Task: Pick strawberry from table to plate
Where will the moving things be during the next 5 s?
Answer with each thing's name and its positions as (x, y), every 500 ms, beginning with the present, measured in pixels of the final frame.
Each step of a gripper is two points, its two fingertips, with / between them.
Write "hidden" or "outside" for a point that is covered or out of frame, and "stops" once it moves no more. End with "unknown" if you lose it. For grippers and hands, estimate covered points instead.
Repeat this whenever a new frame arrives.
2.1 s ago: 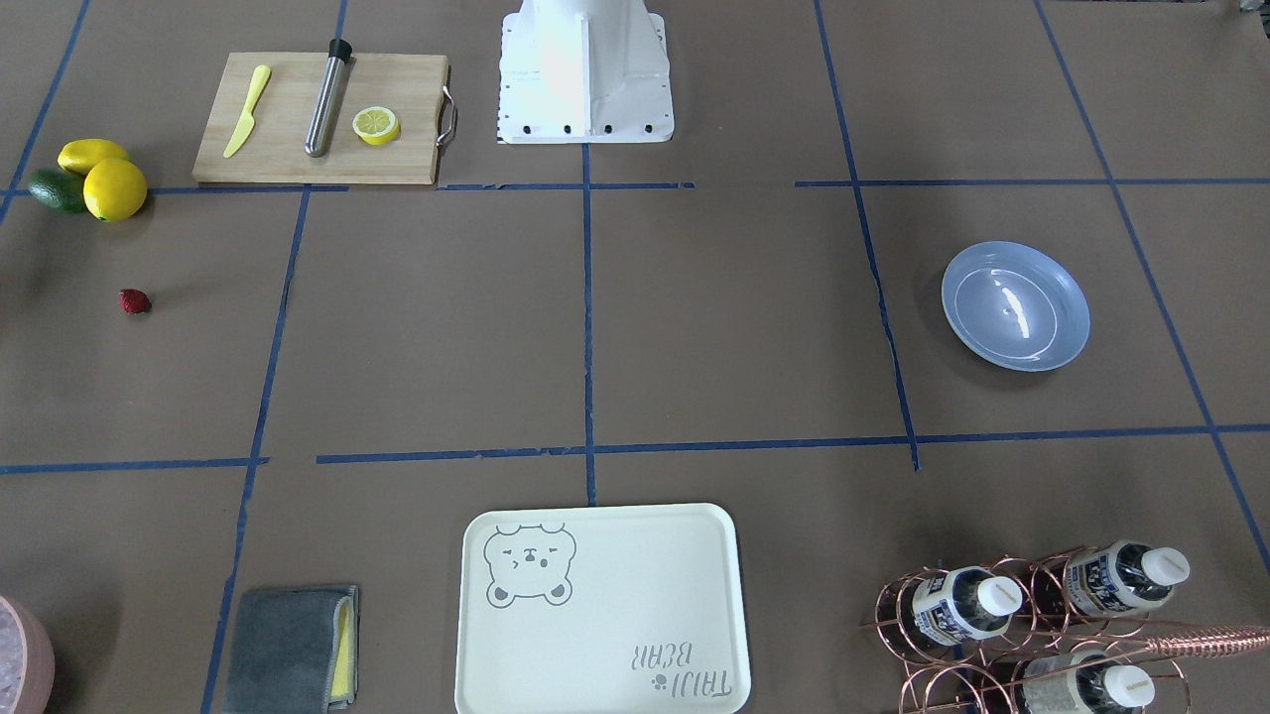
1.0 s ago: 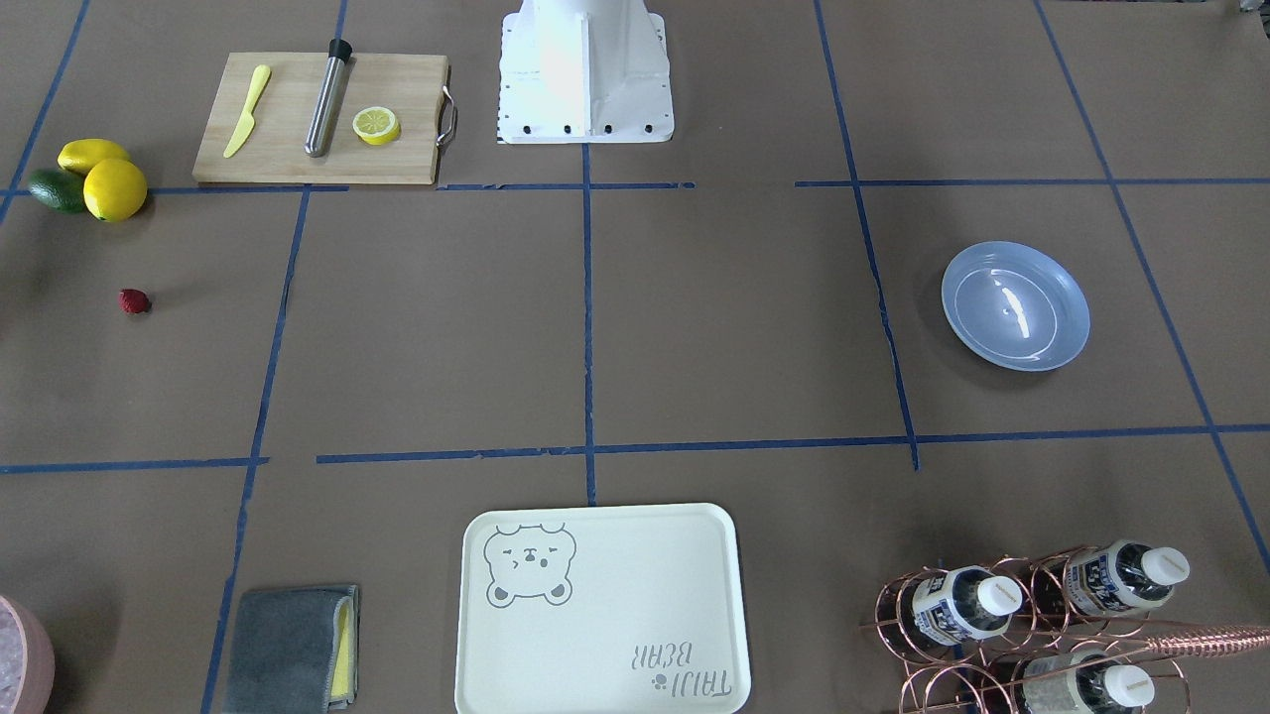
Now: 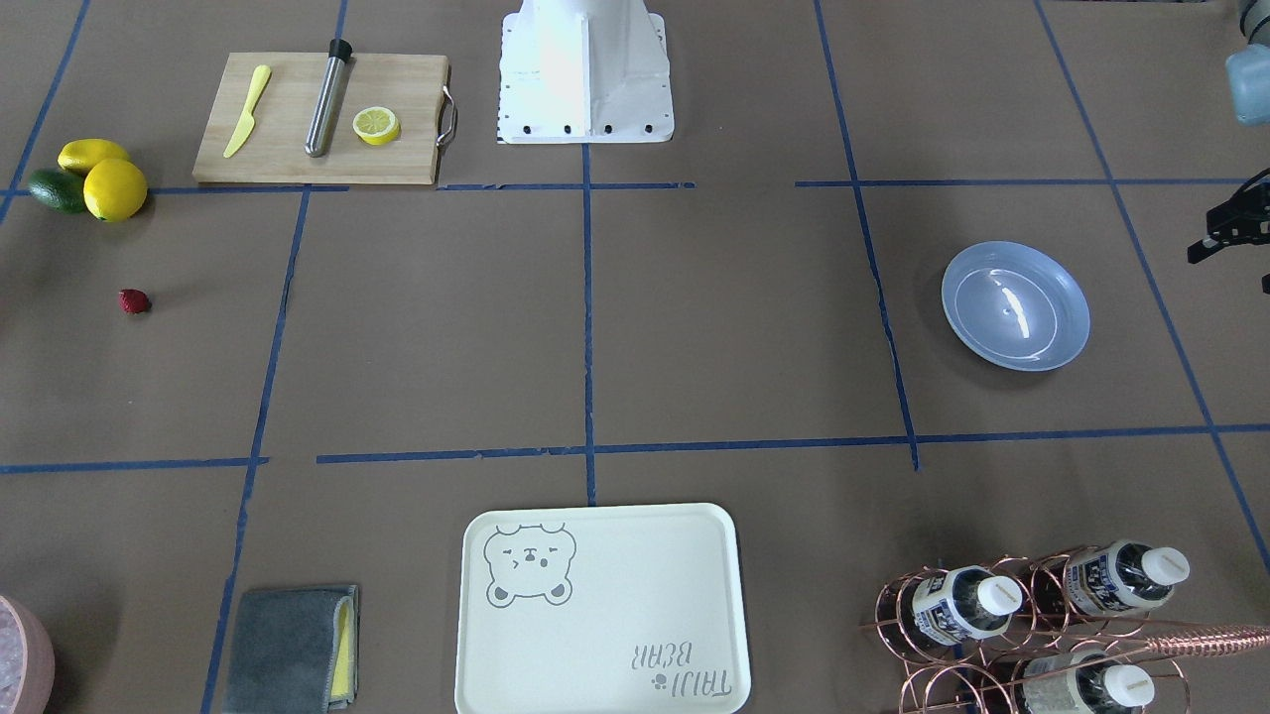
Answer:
light blue plate: (1016, 305) (1016, 305) (1016, 305) (1016, 305) (1016, 305) (981, 283) (900, 253) (794, 263) (681, 289) (584, 312) (585, 316)
robot's left gripper: (1263, 286)/(1194, 258) (1168, 313)/(1108, 288) (1132, 327)/(1073, 307) (1112, 326)/(1061, 307) (1090, 322)/(1060, 311) (1050, 301)/(1046, 299) (978, 256)/(975, 255) (780, 260)/(777, 259) (656, 269)/(653, 268) (651, 292)/(648, 292) (651, 294)/(644, 294)

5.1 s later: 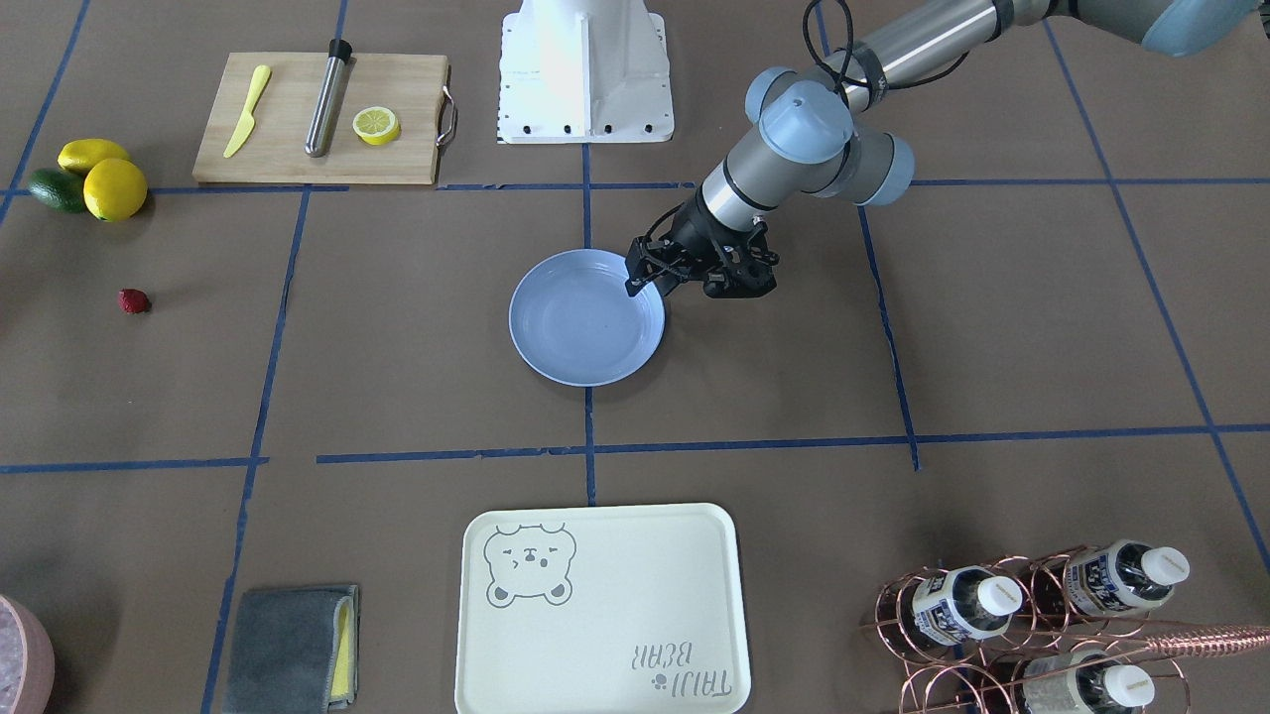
red strawberry: (135, 301) (135, 301) (135, 301) (135, 301) (135, 301) (144, 295) (153, 288) (318, 271) (469, 260) (566, 264) (572, 280)
robot's left gripper: (655, 290)/(634, 290) (665, 276)/(611, 272) (668, 281)/(613, 276) (669, 282)/(614, 278) (671, 282)/(616, 278) (671, 283)/(616, 279) (682, 284)/(627, 280) (763, 300)/(706, 289) (921, 300)/(861, 284) (1027, 294)/(962, 274) (1033, 293)/(967, 273)
robot's right gripper: outside (97, 281)/(19, 292) (164, 301)/(92, 306) (164, 306)/(104, 309) (160, 303)/(104, 305) (151, 304)/(115, 305) (171, 292)/(146, 293) (295, 288)/(273, 287) (502, 259)/(480, 256) (582, 276)/(561, 271) (593, 301)/(572, 295)

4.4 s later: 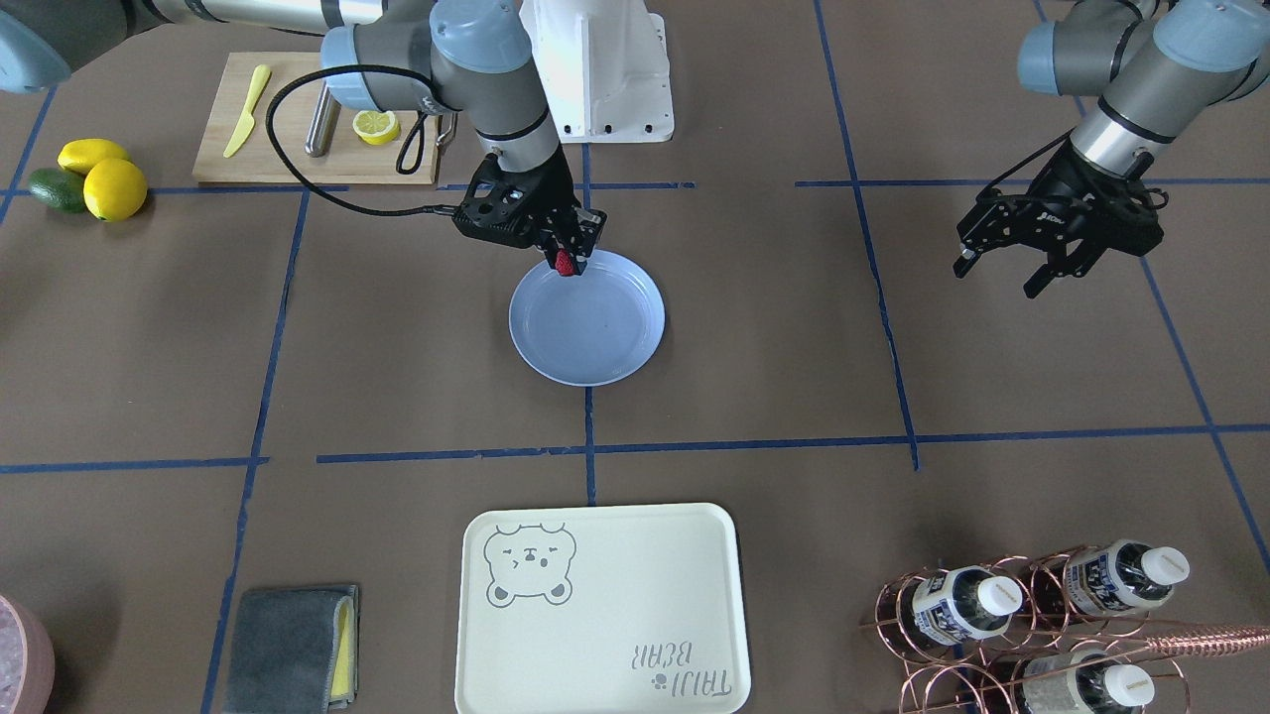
red strawberry: (566, 262) (572, 277) (578, 293) (579, 302) (579, 309) (581, 314) stops
robot's left gripper: (1023, 294)/(958, 274) (1033, 293)/(967, 273) (1033, 293)/(967, 273) (1034, 294)/(968, 274) (1034, 294)/(968, 275) (1034, 295)/(969, 276) (1035, 295)/(970, 276) (1036, 295)/(970, 276) (1062, 289)/(995, 269) (1180, 280)/(1104, 257) outside/(1205, 221)
robot's right gripper: (579, 273)/(558, 268) (592, 299)/(571, 293) (591, 308)/(570, 302) (594, 310)/(573, 304) (592, 321)/(571, 315) (593, 325)/(572, 319) (593, 327)/(570, 320) (614, 322)/(557, 305) (553, 296)/(491, 281) (344, 281)/(273, 275) (110, 269)/(29, 273)

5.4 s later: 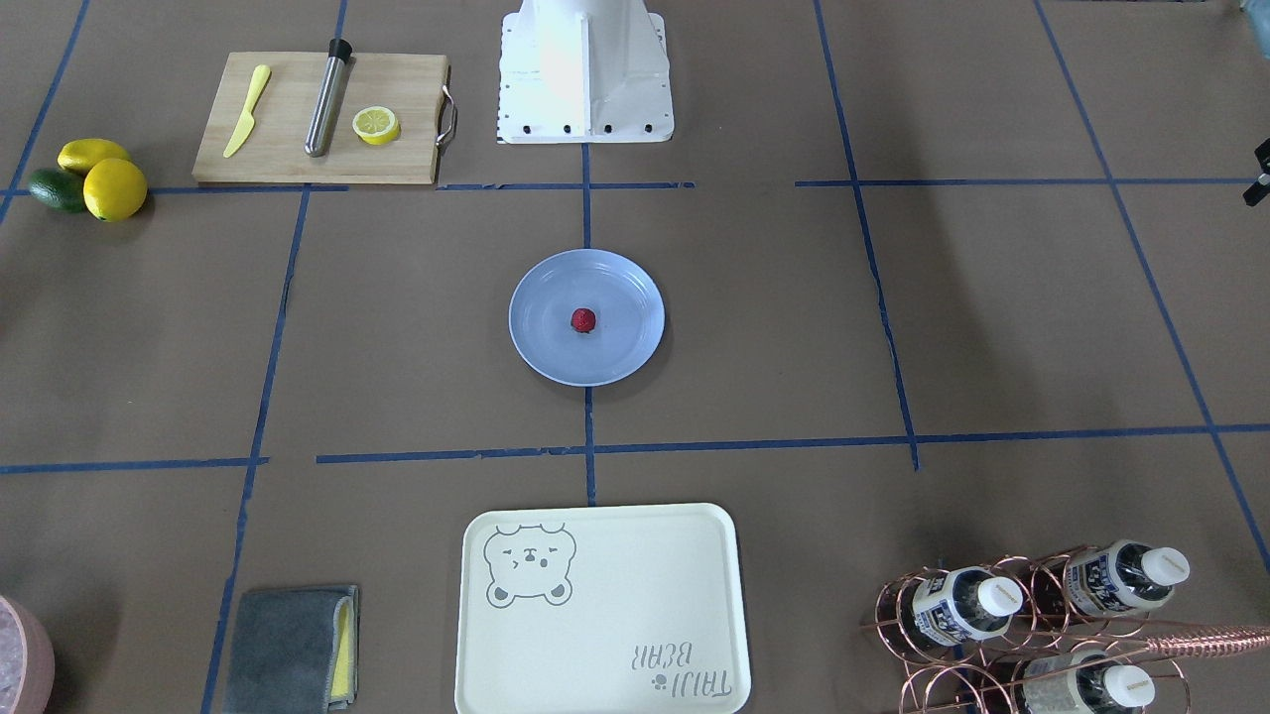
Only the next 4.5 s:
robot's left gripper: outside/(1248, 204) outside/(1268, 178) outside/(1257, 161) outside outside outside outside stops

